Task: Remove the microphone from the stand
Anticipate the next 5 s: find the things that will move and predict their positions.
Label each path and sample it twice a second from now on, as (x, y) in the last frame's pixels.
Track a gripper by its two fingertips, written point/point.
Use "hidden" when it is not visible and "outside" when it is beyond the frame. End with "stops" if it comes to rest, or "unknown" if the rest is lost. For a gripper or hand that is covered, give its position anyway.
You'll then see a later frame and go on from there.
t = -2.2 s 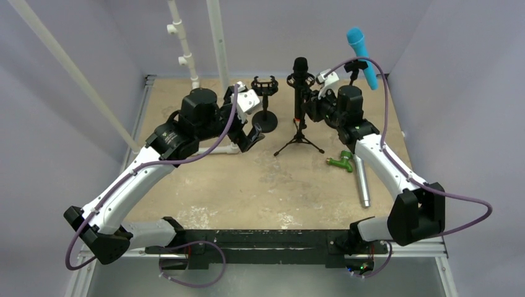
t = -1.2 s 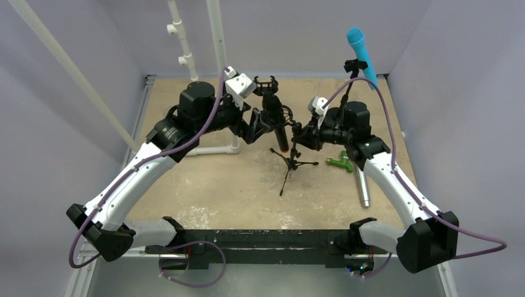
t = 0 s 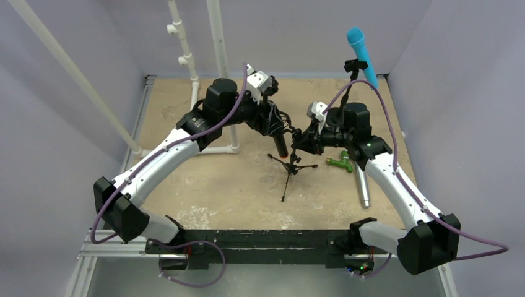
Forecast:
black microphone with orange end: (275, 129) (275, 129) (270, 115) (264, 101) (253, 89) (247, 92) (256, 102) (274, 113) (283, 119) (285, 123) (297, 124)
robot's left gripper: (269, 110)/(283, 123) (273, 114)/(281, 121) (271, 110)/(279, 118) (264, 85)/(272, 96) (247, 71)/(256, 84) (241, 74)/(251, 87) (253, 83)/(260, 96) (272, 92)/(277, 103) (283, 97)/(288, 107) (285, 100)/(290, 109) (283, 99)/(291, 116)
robot's right gripper: (291, 146)/(291, 145) (292, 146)/(292, 145) (292, 146)/(292, 145) (292, 145)/(293, 145) (293, 154)/(295, 148) (297, 158)/(303, 146) (302, 149)/(306, 132) (288, 142)/(287, 125) (280, 139)/(278, 126) (278, 136)/(277, 129) (288, 135)/(288, 129)

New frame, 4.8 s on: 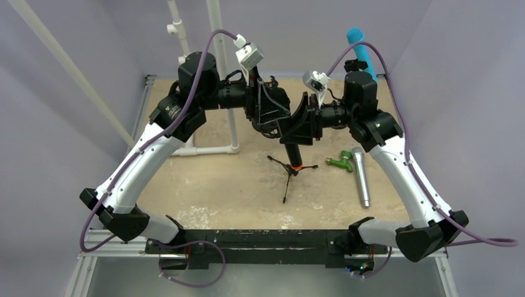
black microphone with orange end: (286, 126) (321, 121) (352, 141) (373, 167) (379, 174) stops
robot's left gripper: (286, 103)/(290, 112) (269, 94)/(280, 118) (251, 96)/(265, 123) (245, 104)/(259, 131) (243, 106)/(256, 134) (242, 107)/(256, 134) (242, 108)/(256, 135) (242, 108)/(256, 135) (242, 109)/(256, 136) (242, 112)/(256, 139) (247, 113)/(262, 138)
robot's right gripper: (280, 138)/(280, 132) (311, 128)/(315, 123) (346, 149)/(353, 146) (366, 169)/(373, 168) (373, 176)/(380, 175) (370, 180)/(376, 180) (371, 179)/(378, 179) (372, 178)/(379, 178) (369, 178)/(382, 178) (375, 164)/(391, 164) (358, 145)/(371, 138)

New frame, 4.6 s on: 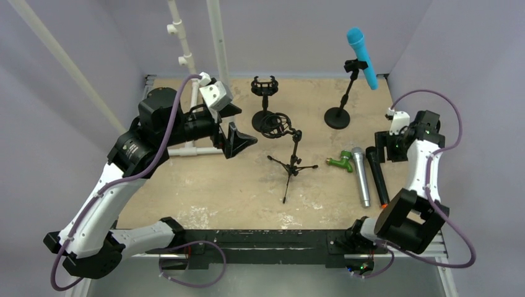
black tripod stand with shock mount: (290, 148) (290, 148) (290, 148) (290, 148) (288, 145) (288, 134) (286, 124) (284, 125) stops
robot's left gripper: (243, 113)/(257, 139) (248, 114)/(262, 138) (248, 117)/(262, 141) (248, 117)/(262, 141) (246, 123)/(260, 146) (248, 126)/(260, 150) (265, 131)/(273, 152) (281, 140)/(282, 159) (284, 150)/(284, 160) (286, 156)/(286, 157) (284, 153)/(285, 154)
robot's right gripper: (375, 159)/(392, 157) (338, 149)/(349, 138) (304, 152)/(308, 139) (288, 147)/(290, 140) (286, 140)/(286, 140) (288, 122)/(289, 122) (289, 114)/(289, 114) (287, 117)/(287, 117) (287, 116)/(287, 116) (287, 116)/(287, 116) (288, 135)/(290, 119)

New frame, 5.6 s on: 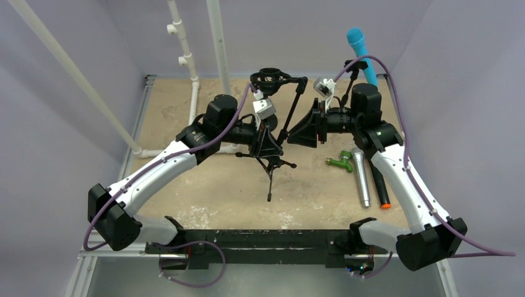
black tripod stand with shock mount: (277, 123) (278, 121) (282, 120) (288, 121) (288, 128) (286, 131) (286, 131) (289, 129) (293, 130) stops
robot's left gripper: (283, 151)/(283, 152) (283, 151)/(284, 152) (291, 143)/(292, 144) (293, 143)/(293, 144) (289, 143)/(289, 144) (288, 147)/(288, 149) (288, 147)/(288, 148) (293, 145)/(294, 146) (295, 147)/(295, 148) stops
robot's right gripper: (288, 139)/(289, 133) (289, 137)/(289, 135) (295, 127)/(297, 123) (303, 131)/(310, 116) (299, 133)/(304, 122) (292, 134)/(295, 128) (292, 134)/(293, 132) (298, 128)/(299, 125) (305, 135)/(312, 121) (303, 141)/(308, 128) (296, 135)/(298, 130)

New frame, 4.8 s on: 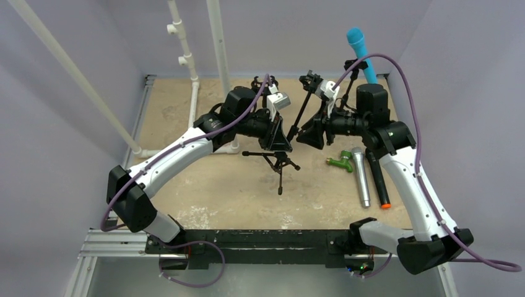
black tripod stand with shock mount: (291, 132) (291, 133) (293, 131) (294, 131) (291, 134) (288, 138) (287, 144) (286, 150) (285, 150) (285, 135) (288, 136)
robot's left gripper: (292, 148)/(293, 149) (292, 150)/(292, 150) (295, 149)/(296, 149) (297, 148)/(298, 149) (292, 149)/(293, 149) (287, 159)/(287, 160) (284, 166)/(284, 167) (284, 167)/(284, 168) (293, 151)/(294, 152) (290, 138)/(290, 139) (294, 140)/(295, 141)
robot's right gripper: (297, 137)/(300, 129) (297, 134)/(298, 132) (300, 131)/(301, 128) (309, 136)/(319, 117) (323, 120)/(337, 101) (320, 110)/(334, 92) (317, 104)/(321, 98) (311, 112)/(312, 111) (302, 136)/(307, 122) (307, 147)/(314, 127) (296, 145)/(302, 132)

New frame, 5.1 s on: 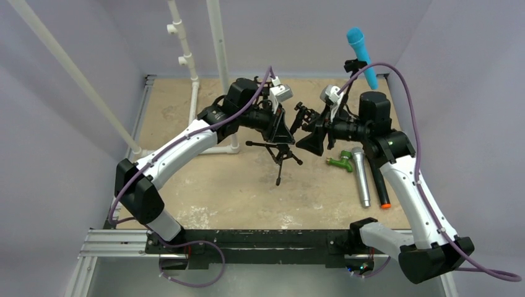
black tripod stand with shock mount: (288, 136) (285, 143) (287, 145) (304, 131) (304, 115) (303, 108) stops
robot's left gripper: (295, 141)/(295, 141) (295, 152)/(295, 153) (296, 150)/(297, 153) (290, 137)/(297, 155) (285, 137)/(292, 156) (284, 138)/(291, 157) (283, 139)/(290, 158) (280, 138)/(287, 158) (274, 132)/(282, 154) (270, 127)/(279, 148) (269, 128)/(279, 150)
robot's right gripper: (296, 143)/(302, 130) (292, 134)/(298, 125) (294, 132)/(295, 130) (303, 122)/(306, 120) (302, 108)/(305, 106) (301, 99)/(303, 97) (298, 102)/(305, 99) (295, 108)/(313, 101) (308, 113)/(329, 103) (332, 104)/(354, 100) (332, 99)/(352, 97)

